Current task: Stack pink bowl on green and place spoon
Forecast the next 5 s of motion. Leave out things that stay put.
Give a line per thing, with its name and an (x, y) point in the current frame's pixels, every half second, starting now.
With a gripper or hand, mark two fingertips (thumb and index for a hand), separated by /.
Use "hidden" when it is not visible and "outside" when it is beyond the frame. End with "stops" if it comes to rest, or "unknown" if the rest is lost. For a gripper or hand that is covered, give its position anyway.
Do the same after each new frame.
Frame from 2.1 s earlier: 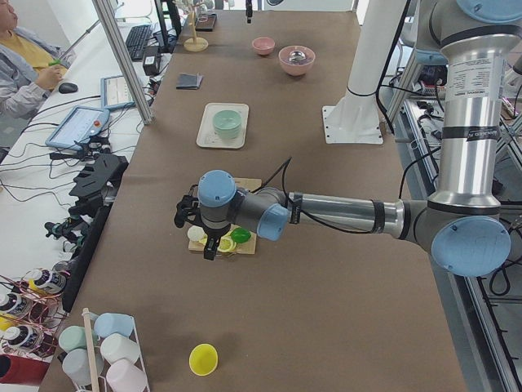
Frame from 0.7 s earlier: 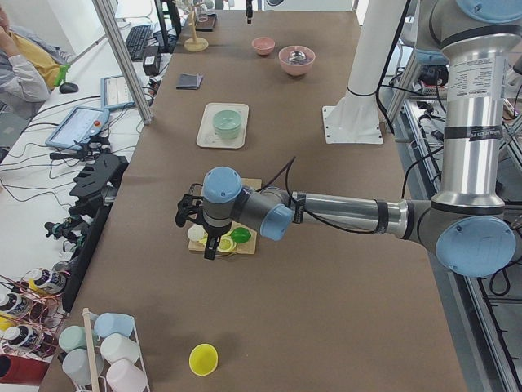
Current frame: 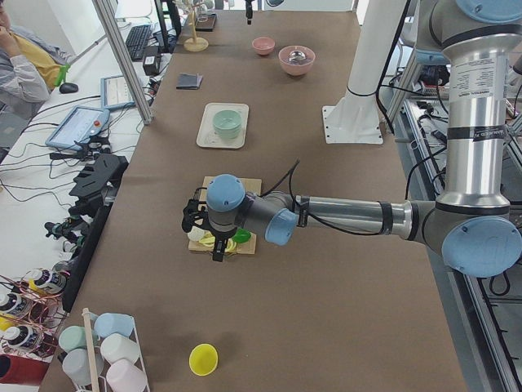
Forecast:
small pink bowl: (263, 46) (263, 46) (263, 46) (263, 46) (263, 46) (257, 49) (241, 58) (228, 76) (227, 97) (226, 111) (227, 114)
person's hand: (3, 29)/(0, 27) (4, 30)/(0, 27) (5, 30)/(1, 28) (7, 31)/(2, 29) (10, 32)/(2, 30) (46, 53)/(49, 54) (62, 62)/(69, 65) stops
robot's left gripper: (220, 255)/(226, 228) (223, 256)/(229, 228) (222, 255)/(228, 228) (221, 251)/(226, 224) (220, 250)/(225, 223) (221, 247)/(226, 220) (209, 215)/(217, 193) (206, 197)/(217, 182) (208, 196)/(219, 183) (209, 197)/(220, 184) (212, 198)/(223, 185)
robot's right gripper: (250, 24)/(248, 16) (251, 27)/(249, 20) (256, 36)/(253, 30) (258, 42)/(255, 36) (262, 44)/(259, 39) (260, 43)/(259, 43) (239, 50)/(239, 50) (233, 77)/(233, 77) (234, 100)/(234, 99) (230, 108)/(231, 108) (232, 108)/(232, 108)

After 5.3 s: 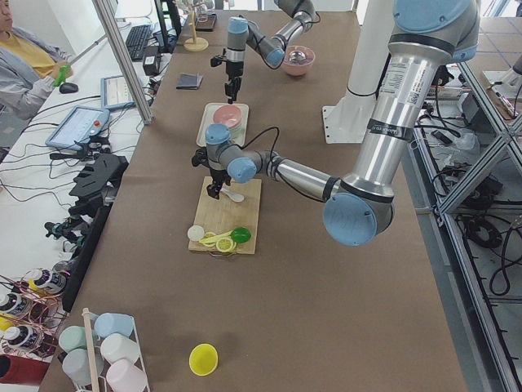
white spoon: (230, 194) (231, 191) (231, 189) (229, 169) (226, 143) (223, 116) hidden hidden hidden hidden (219, 122)
robot's left gripper: (217, 198)/(228, 186) (224, 198)/(232, 188) (228, 190)/(230, 189) (223, 168)/(224, 167) (221, 124)/(221, 123) (225, 112)/(225, 111) (220, 111)/(221, 110) (219, 145)/(225, 132) (215, 189)/(225, 171) (221, 223)/(227, 200) (230, 245)/(235, 220)
robot's right gripper: (230, 104)/(233, 101) (226, 94)/(233, 89) (229, 85)/(235, 81) (233, 74)/(238, 70) (234, 54)/(237, 50) (236, 49)/(237, 44) (236, 48)/(237, 43) (237, 46)/(239, 41) (238, 37)/(238, 31) (240, 27)/(240, 21) (245, 23)/(244, 17)

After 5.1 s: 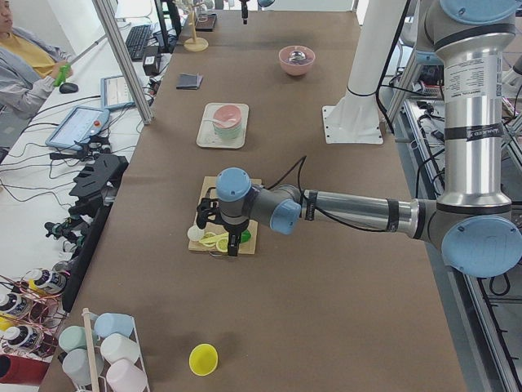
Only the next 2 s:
person's hand: (62, 62)/(69, 65) (61, 66)/(71, 69) (59, 70)/(72, 74) (63, 76)/(75, 80) (70, 82)/(78, 85)
robot's left gripper: (234, 251)/(239, 225) (238, 258)/(241, 232) stops

